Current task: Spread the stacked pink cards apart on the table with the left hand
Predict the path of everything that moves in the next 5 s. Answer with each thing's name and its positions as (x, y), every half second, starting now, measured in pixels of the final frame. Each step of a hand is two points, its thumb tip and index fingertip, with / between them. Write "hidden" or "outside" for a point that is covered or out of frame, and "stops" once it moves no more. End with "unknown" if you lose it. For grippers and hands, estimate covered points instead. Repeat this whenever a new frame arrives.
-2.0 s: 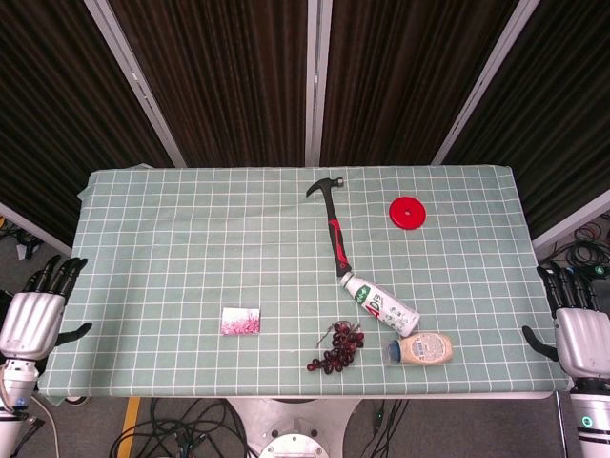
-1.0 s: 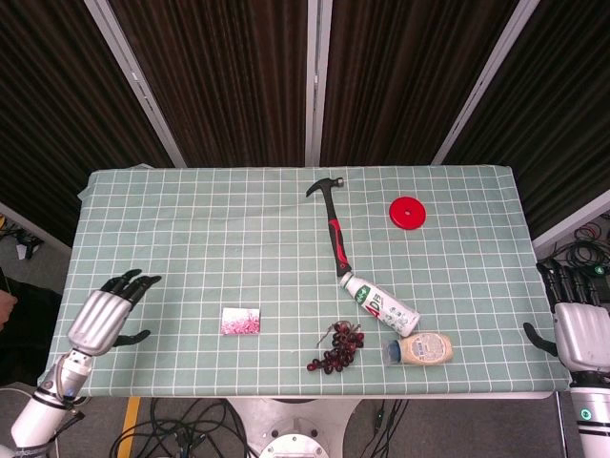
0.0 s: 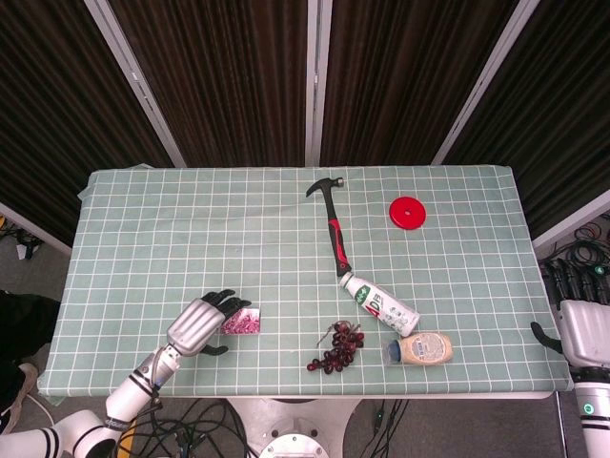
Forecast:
pink patterned card: (240, 321) (240, 321) (240, 321) (240, 321) (240, 321) (240, 320) (241, 320) (242, 320) (241, 318) (235, 300) (223, 280)
left robot hand: (227, 348)/(251, 302) (238, 346)/(259, 301) (241, 342)/(262, 297) (237, 339)/(257, 294) (236, 337)/(255, 293) (237, 335)/(255, 295) (238, 334)/(254, 297) (238, 334)/(255, 297) (237, 333)/(252, 296) (232, 315)/(243, 277) (222, 295)/(229, 257)

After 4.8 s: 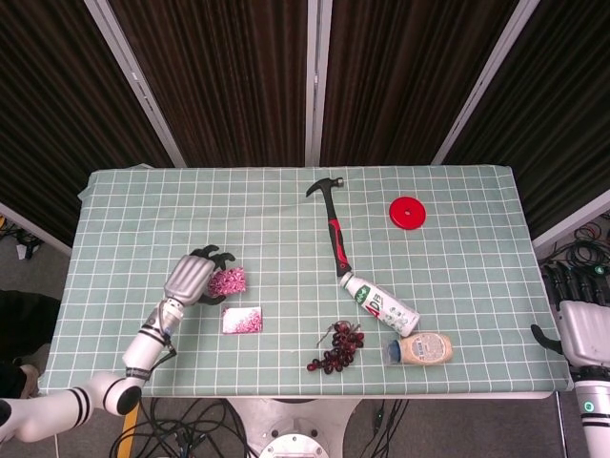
left robot hand: (225, 297)/(234, 259) (217, 292)/(223, 256) (223, 305)/(233, 262) (229, 322)/(243, 274) (237, 340)/(252, 292) (240, 338)/(254, 290) (242, 336)/(255, 290) (243, 335)/(255, 291) (243, 333)/(255, 293) (243, 332)/(254, 293) (234, 327)/(244, 286)

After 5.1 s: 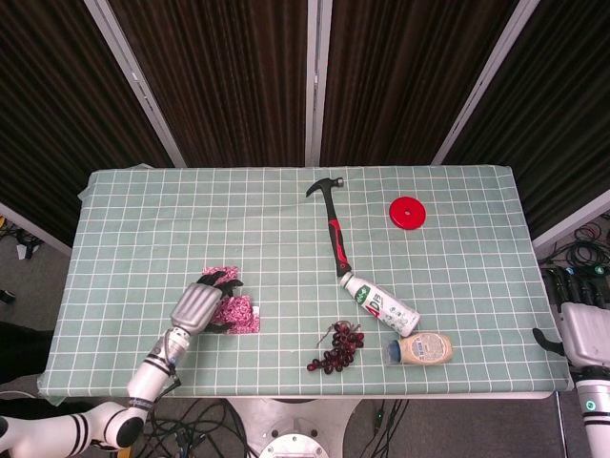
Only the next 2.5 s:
pink patterned card: (232, 310) (197, 305) (191, 307) stops
left robot hand: (232, 325)/(242, 284) (197, 321)/(205, 280) (190, 322)/(198, 279) (180, 305)/(190, 261) (136, 280)/(144, 235) (116, 305)/(119, 257)
right robot hand: (535, 330)/(546, 269) (525, 330)/(535, 271) stops

